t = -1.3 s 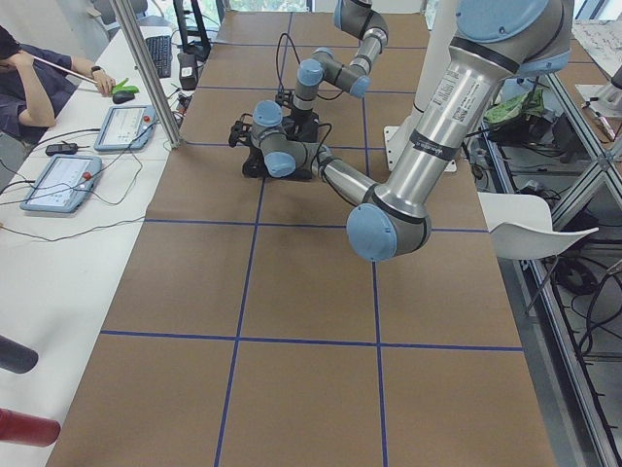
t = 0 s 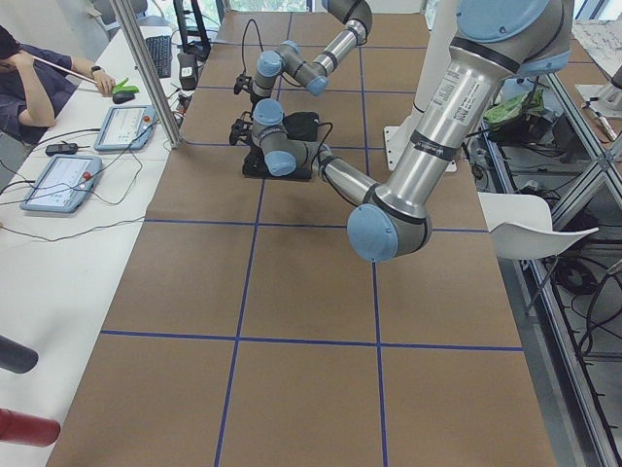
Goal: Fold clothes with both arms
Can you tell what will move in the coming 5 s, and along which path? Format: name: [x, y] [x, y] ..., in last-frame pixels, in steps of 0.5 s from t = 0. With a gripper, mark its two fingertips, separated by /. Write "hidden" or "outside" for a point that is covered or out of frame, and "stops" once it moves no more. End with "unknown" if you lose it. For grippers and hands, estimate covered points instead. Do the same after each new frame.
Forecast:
robot's left gripper: [255, 173]/[263, 152] [256, 176]/[264, 155] [249, 198]/[260, 178] [225, 234]/[243, 215] [230, 291]/[247, 264] [266, 345]/[274, 311] [272, 335]/[279, 301] [284, 326]/[294, 293] [287, 319]/[298, 286] stops
robot's right gripper: [254, 120]/[254, 120] [253, 117]/[253, 117] [266, 102]/[266, 93] [286, 61]/[284, 49] [306, 25]/[302, 15] [321, 10]/[318, 1] stops

